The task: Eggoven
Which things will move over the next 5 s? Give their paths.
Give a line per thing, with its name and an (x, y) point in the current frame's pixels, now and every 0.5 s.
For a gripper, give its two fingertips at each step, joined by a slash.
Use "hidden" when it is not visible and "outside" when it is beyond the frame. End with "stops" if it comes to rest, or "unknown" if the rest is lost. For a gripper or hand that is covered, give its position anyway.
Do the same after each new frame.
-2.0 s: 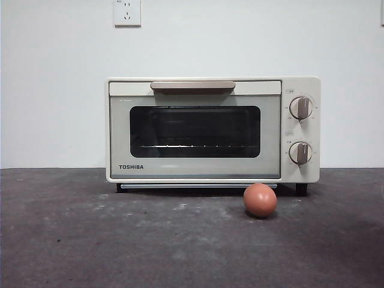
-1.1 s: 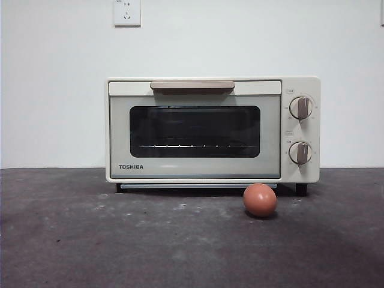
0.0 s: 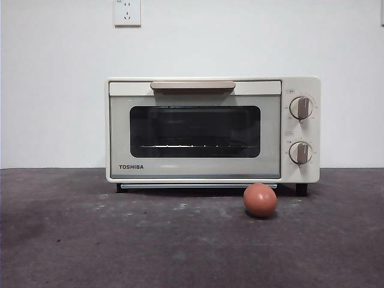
brown egg: (260, 200) (260, 200) (260, 200) (260, 200) (261, 200) (262, 195) (275, 147) (314, 40) (345, 2) hidden hidden
left gripper: outside outside outside outside outside outside outside (126, 28)/(128, 24) (164, 53)/(166, 50) (175, 81)/(177, 78) (185, 88)/(188, 85)
right gripper: outside (360, 23)/(382, 38) (256, 135)/(299, 150) (240, 182)/(284, 191) (237, 201)/(276, 205) (241, 195)/(276, 196) (253, 145)/(291, 148) (289, 36)/(333, 44) outside outside outside

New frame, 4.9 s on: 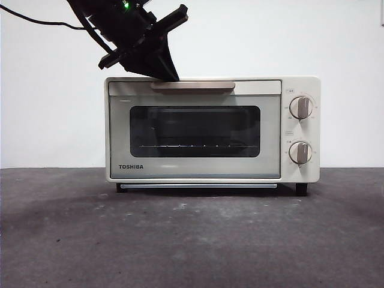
brown egg: hidden hidden (355, 0) (298, 47) (242, 115) (241, 129) (241, 139) stops
toaster oven door: (195, 130) (194, 134) (193, 177) (193, 189) stops
left gripper: (176, 83)/(179, 80) (207, 101)/(210, 98) (216, 116)/(220, 113) outside outside outside outside outside outside outside (70, 155)/(73, 151)
right gripper: outside outside outside (262, 54)/(300, 61) (225, 111)/(256, 114) (225, 128)/(253, 129) (225, 138)/(253, 138) (226, 137)/(255, 140) (227, 127)/(254, 131) outside outside

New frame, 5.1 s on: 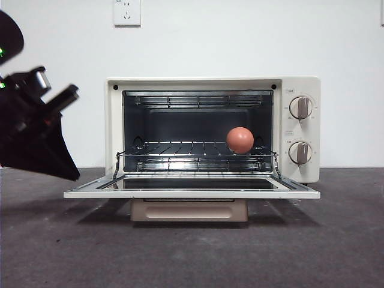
brown egg: (240, 140) (240, 140) (240, 134) (235, 134) stops
toaster oven door: (193, 189) (193, 189) (194, 168) (195, 130) stops
left gripper: (76, 180)/(79, 176) (88, 203)/(92, 199) (99, 185)/(102, 181) (117, 126)/(119, 122) (119, 116)/(121, 112) (102, 81)/(105, 77) (58, 26)/(61, 21) (14, 7)/(18, 3) (11, 8)/(15, 4) (11, 8)/(15, 4) outside
right gripper: outside outside outside outside outside outside (351, 5)/(373, 17) (325, 34)/(332, 41) stops

